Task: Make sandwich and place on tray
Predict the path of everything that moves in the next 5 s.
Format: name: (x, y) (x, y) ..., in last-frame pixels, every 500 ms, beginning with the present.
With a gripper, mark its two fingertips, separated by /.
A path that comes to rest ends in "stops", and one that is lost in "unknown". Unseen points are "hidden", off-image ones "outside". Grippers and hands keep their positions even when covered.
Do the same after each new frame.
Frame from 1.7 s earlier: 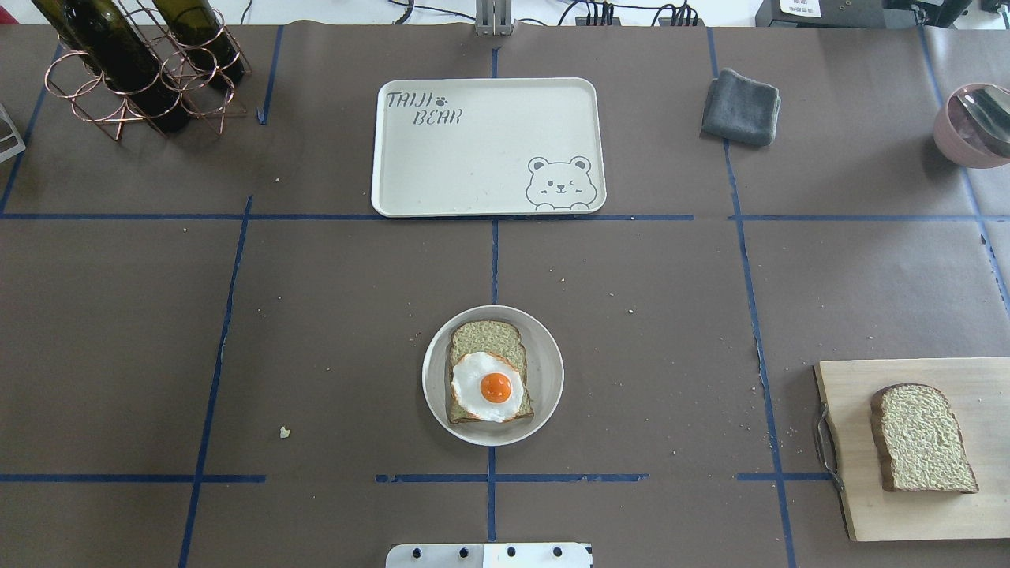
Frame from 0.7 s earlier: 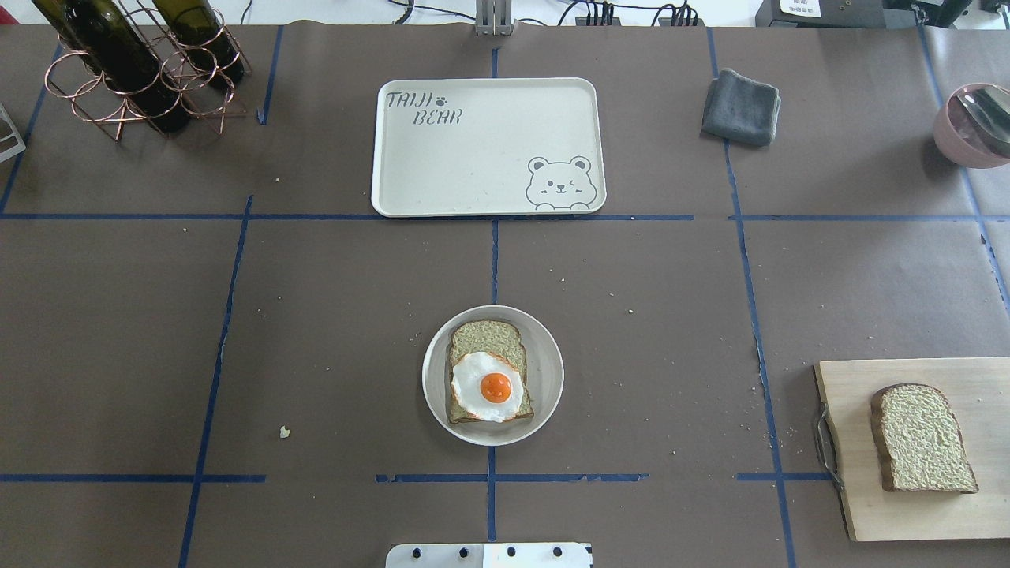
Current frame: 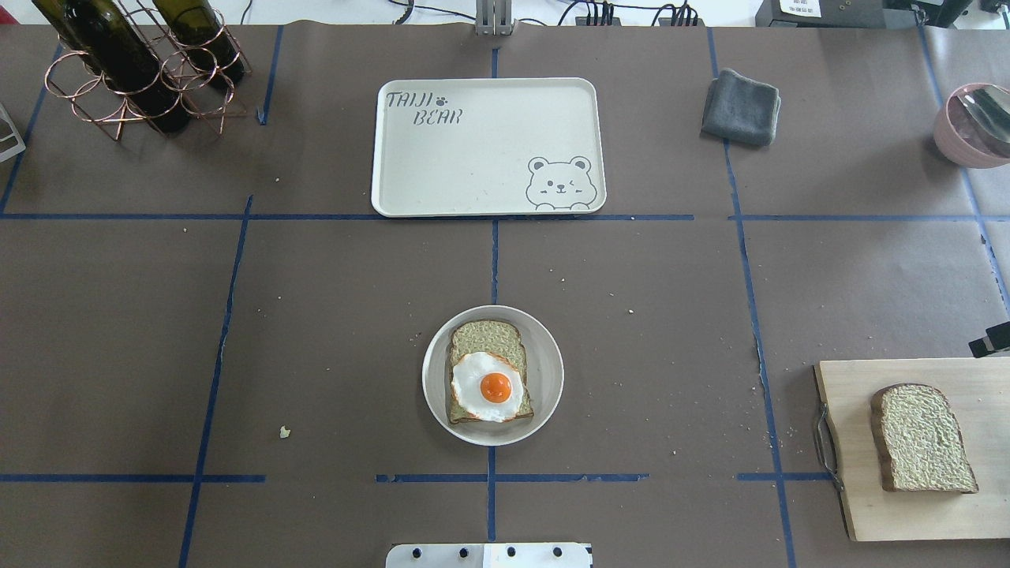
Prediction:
slice of bread: (923, 439) (923, 439) (923, 439) (923, 439) (921, 439) (914, 439) (905, 444) (833, 409) (695, 364) (532, 379) (492, 383)
robot's right gripper: (971, 352)/outside (936, 395)/(987, 398) (936, 425)/(981, 429) (932, 437)/(955, 440) (933, 436)/(943, 438) (931, 436)/(938, 437) (933, 442)/(937, 442) (894, 420)/(896, 421) (709, 350)/(712, 351) (543, 387)/(547, 388) (521, 379)/(525, 380)

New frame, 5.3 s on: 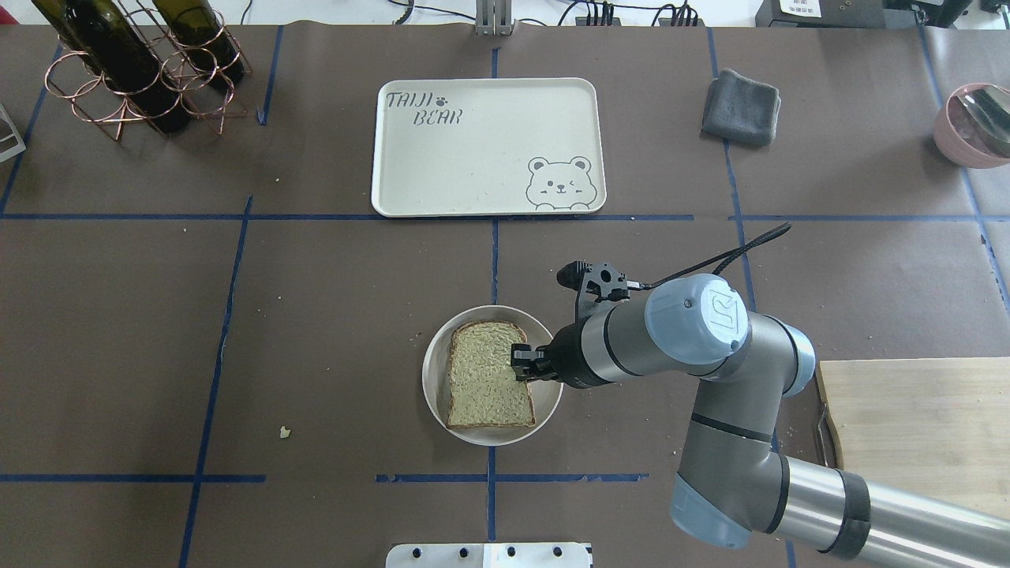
robot's left gripper: outside outside outside outside (146, 278)/(195, 269) (332, 356)/(374, 346) (396, 374)/(425, 367) (413, 385)/(437, 380) (425, 397)/(439, 395) (429, 399)/(441, 397) (436, 393)/(441, 392)
robot's right gripper: (519, 373)/(523, 374) (519, 367)/(523, 367) (509, 363)/(525, 366) (507, 341)/(556, 352) (609, 253)/(660, 276) (691, 220)/(739, 245) (698, 222)/(747, 247) stops

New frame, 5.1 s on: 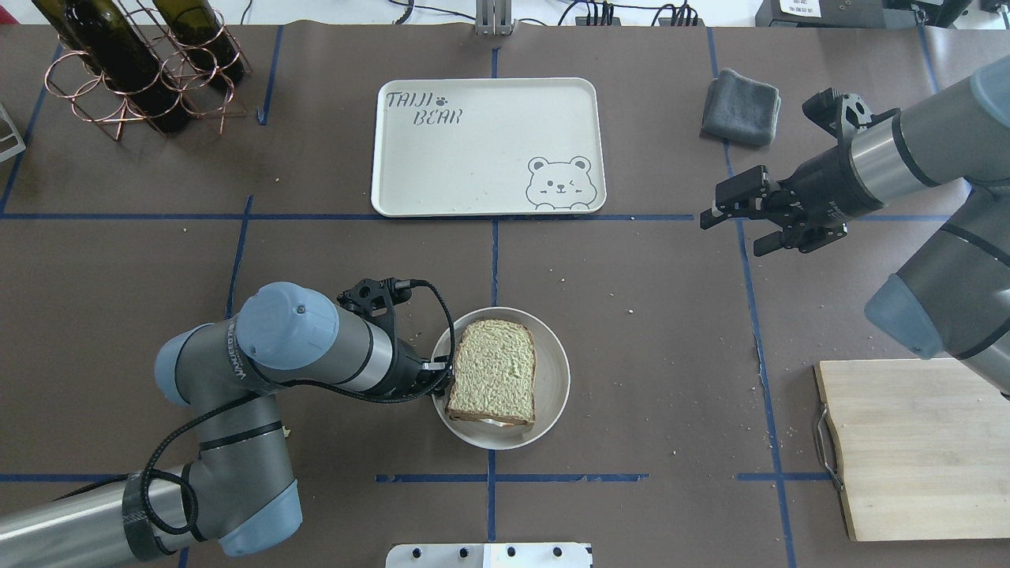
slice of bread: (492, 371) (482, 259) (480, 173) (478, 108) (493, 123) (501, 141) stops
round white plate: (500, 377) (486, 271) (483, 187) (480, 118) (495, 132) (502, 150) stops
slice of bread: (496, 376) (486, 273) (483, 190) (480, 124) (495, 138) (502, 155) stops
fried egg: (494, 390) (490, 280) (489, 195) (486, 125) (501, 139) (509, 157) stops
robot's left gripper: (440, 383)/(443, 382) (436, 307)/(438, 305) (442, 196)/(443, 194) (450, 162)/(451, 159) (467, 178)/(468, 176) (472, 196)/(474, 193) (464, 205)/(475, 189) (418, 224)/(431, 206) (299, 264)/(319, 252) (70, 247)/(99, 250) outside
robot's right gripper: (701, 225)/(750, 249) (707, 228)/(756, 253) (720, 236)/(768, 261) (722, 238)/(771, 263) (723, 239)/(772, 264) (725, 240)/(773, 265) (724, 240)/(773, 265) (750, 221)/(798, 250) (870, 197)/(916, 228) (983, 223)/outside outside

